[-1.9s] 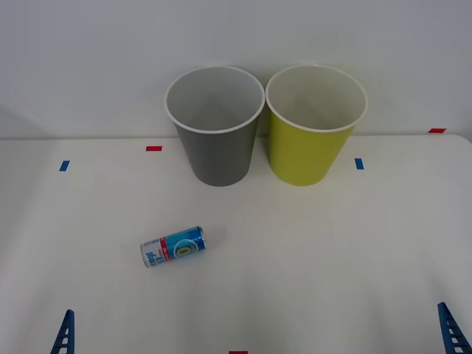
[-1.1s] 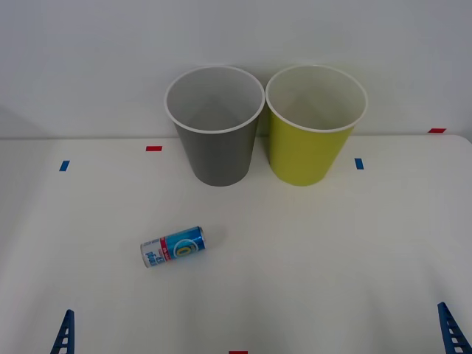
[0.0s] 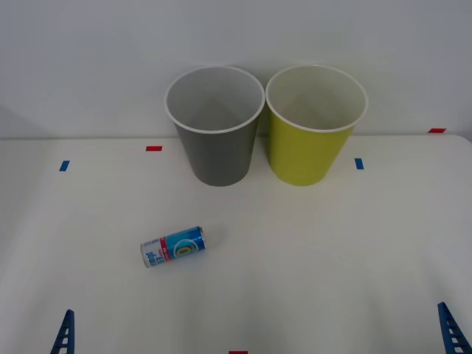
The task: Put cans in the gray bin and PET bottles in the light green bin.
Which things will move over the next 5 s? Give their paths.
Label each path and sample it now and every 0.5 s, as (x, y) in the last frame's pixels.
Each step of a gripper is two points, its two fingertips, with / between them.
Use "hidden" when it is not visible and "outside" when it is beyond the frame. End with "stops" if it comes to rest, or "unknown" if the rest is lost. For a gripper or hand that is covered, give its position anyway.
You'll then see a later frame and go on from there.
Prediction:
robot's left gripper: (66, 315)/outside (66, 315)/outside (66, 315)/outside (66, 315)/outside (71, 317)/outside (92, 309)/(24, 298) (122, 304)/(66, 277) (139, 290)/(93, 256) (163, 281)/(125, 241) (165, 269)/(134, 224) (168, 264)/(144, 217)

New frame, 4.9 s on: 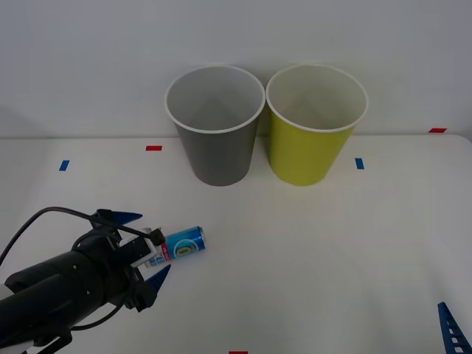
robot's left gripper: (167, 265)/(142, 219) (172, 269)/(155, 220) (176, 273)/(161, 223) (190, 270)/(178, 221) (205, 267)/(194, 219) (202, 266)/(191, 220) (196, 267)/(183, 224) (198, 267)/(184, 226) (196, 266)/(182, 225) (199, 270)/(185, 229) (195, 256)/(190, 241)

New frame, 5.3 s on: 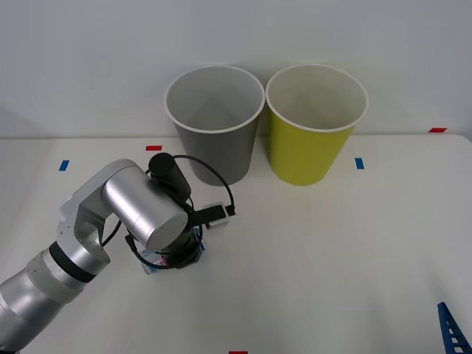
blue and white drink can: (173, 251) (173, 244) (175, 229) (167, 189) (152, 155) (141, 77) (139, 24) (154, 7) (175, 1) (200, 13) (221, 24)
robot's left gripper: (192, 248)/(192, 247) (192, 244)/(191, 243) (194, 222)/(193, 221) (189, 180)/(188, 178) (169, 142)/(168, 141) (153, 53)/(152, 52) outside outside outside outside outside

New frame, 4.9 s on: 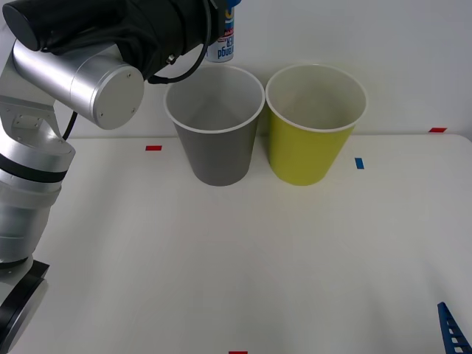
blue and white drink can: (219, 22) (230, 35) (217, 36) (212, 36) (212, 35) hidden hidden hidden hidden hidden hidden
robot's left gripper: outside (238, 9)/(237, 8) (225, 12)/(224, 12) (221, 13)/(219, 12) (229, 16)/(208, 10) (247, 19)/(195, 4) (239, 18)/(187, 3) (196, 48)/(143, 31) (148, 106)/(93, 94) (124, 156)/(70, 147) (103, 191)/(50, 185)

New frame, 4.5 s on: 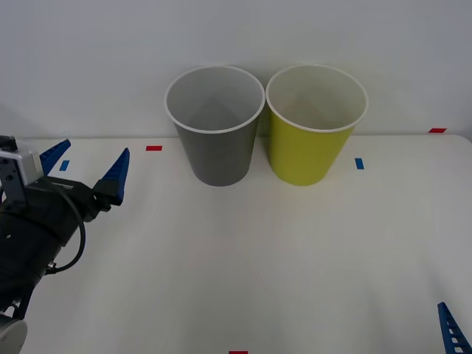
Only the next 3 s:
robot's left gripper: (125, 153)/(71, 145) (105, 187)/(51, 181) (81, 250)/(24, 244) (66, 287)/(4, 282) (60, 313)/outside (58, 317)/outside (58, 317)/outside

